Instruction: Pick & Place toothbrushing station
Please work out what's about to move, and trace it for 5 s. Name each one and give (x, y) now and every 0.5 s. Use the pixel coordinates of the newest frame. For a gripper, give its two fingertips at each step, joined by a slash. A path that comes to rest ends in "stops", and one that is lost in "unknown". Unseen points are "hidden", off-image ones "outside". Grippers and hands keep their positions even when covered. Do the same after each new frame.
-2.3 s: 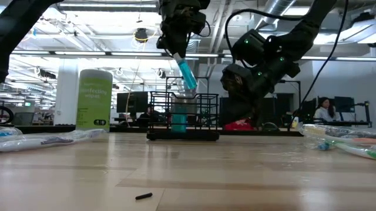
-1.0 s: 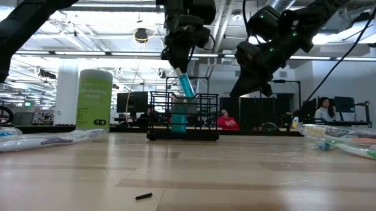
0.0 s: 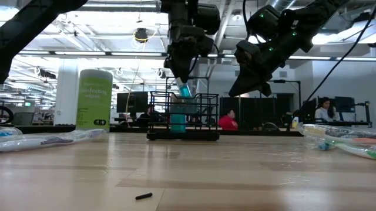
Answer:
teal toothpaste tube: (184, 96) (187, 96) (189, 96) (190, 96) (189, 99) (185, 107) (184, 107) (186, 108) (183, 113) stops
teal toothpaste tube: (177, 114) (178, 114) (178, 114) (178, 114) (177, 114) (173, 114) (172, 114) stops
robot's left gripper: (182, 86)/(184, 84) (185, 87)/(187, 85) (187, 87)/(186, 86) (189, 87)/(187, 86) (188, 86)/(186, 85) (181, 95)/(179, 94) (182, 95)/(180, 94) (184, 97)/(182, 97) (181, 102)/(178, 101) stops

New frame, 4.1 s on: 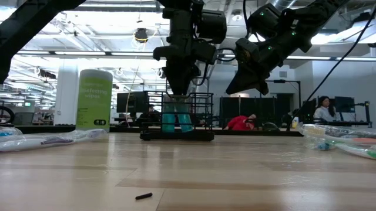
robot's left gripper: (181, 102)/(178, 101) (183, 101)/(179, 101) (184, 101)/(178, 101) (186, 96)/(180, 97) (187, 91)/(181, 92) (188, 68)/(187, 66) (198, 57)/(202, 51) (207, 40)/(214, 31) (204, 28)/(210, 17) (181, 10)/outside (168, 13)/(169, 2)
robot's right gripper: (226, 93)/(226, 93) (226, 93)/(226, 93) (226, 93)/(226, 93) (227, 93)/(227, 93) (227, 93)/(227, 93) (227, 93)/(227, 93) (227, 78)/(227, 78) (238, 54)/(238, 54) (248, 24)/(248, 24) (256, 5)/(256, 5) (259, 2)/(259, 2)

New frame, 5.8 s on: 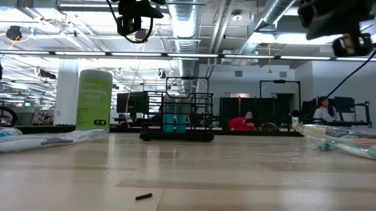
wrapped blue toothbrush: (322, 139) (322, 139) (322, 139) (322, 139) (322, 139) (322, 139) (325, 139) (331, 137) (337, 136) (311, 127) (287, 114)
wrapped orange toothbrush: (344, 136) (344, 136) (344, 136) (344, 136) (344, 136) (344, 136) (345, 135) (347, 133) (349, 132) (346, 140) (344, 147)
wrapped green toothbrush: (349, 147) (349, 147) (349, 147) (349, 147) (349, 147) (349, 147) (350, 146) (352, 145) (354, 143) (327, 140) (305, 139)
robot's left gripper: (162, 16)/(164, 4) (164, 20)/(166, 9) (164, 18)/(166, 7) (166, 18)/(168, 7) (170, 11)/(173, 1) (172, 9)/outside stops
robot's right gripper: (308, 40)/(308, 40) (353, 67)/(353, 67) outside (369, 108)/(373, 110) (349, 122)/(374, 129) (340, 131)/(364, 137) (334, 135)/(359, 142) (329, 143)/(346, 148) (334, 145)/(341, 147) (300, 126)/(304, 127) (279, 111)/(281, 112)

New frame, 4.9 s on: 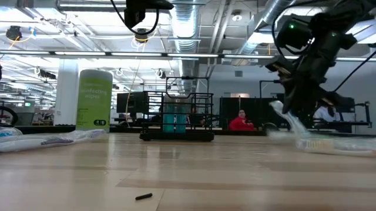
wrapped blue toothbrush: (291, 119) (270, 93) (249, 67) (229, 41) (223, 26) (224, 23) (220, 26) (212, 32) (205, 40) (202, 48) (203, 53)
wrapped green toothbrush: (305, 138) (302, 139) (298, 140) (295, 141) stops
robot's left gripper: (173, 7)/outside (173, 7)/outside (156, 29)/(158, 21) (140, 68)/(140, 68) (153, 103)/(153, 103) (156, 107)/(156, 107) (155, 101)/(155, 101) (151, 81)/(151, 81) (149, 68)/(149, 68) stops
robot's right gripper: (284, 114)/(286, 116) (259, 86)/(260, 87) (238, 50)/(239, 51) (230, 35)/(230, 36) (225, 19)/(225, 20) (225, 15)/(225, 17) (224, 19)/(224, 20) (205, 34)/(205, 35) (205, 37)/(205, 38) (201, 39)/(202, 40) (202, 43)/(202, 44)

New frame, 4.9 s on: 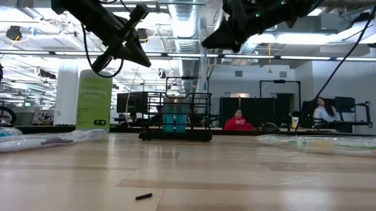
wrapped blue toothbrush: (203, 52) (200, 57) (200, 64) (203, 73) (201, 81) (201, 88) (202, 94) (203, 95) (201, 95) (199, 96) (198, 96)
robot's left gripper: (151, 66)/(151, 66) (152, 64)/(152, 64) (153, 63)/(153, 63) (153, 62)/(153, 62) (155, 59)/(155, 59) (156, 58)/(156, 58) stops
robot's right gripper: (202, 44)/(202, 45) (199, 50)/(199, 51) (199, 58)/(200, 58) (202, 65)/(203, 65) (201, 76)/(202, 77) (199, 84)/(200, 85) (201, 88)/(202, 89) (202, 90)/(203, 91) (202, 91)/(204, 93) (201, 87)/(206, 93) (216, 61)/(221, 69)

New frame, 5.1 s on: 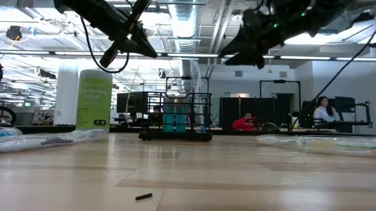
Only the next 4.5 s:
robot's left gripper: (157, 56)/(157, 56) (158, 50)/(158, 50) (142, 40)/(142, 40) (76, 65)/(76, 65) outside outside outside outside outside outside
robot's right gripper: (220, 54)/(225, 63) (229, 30)/(232, 41) (231, 27)/(232, 27) (233, 1)/(233, 1) outside outside outside outside outside outside

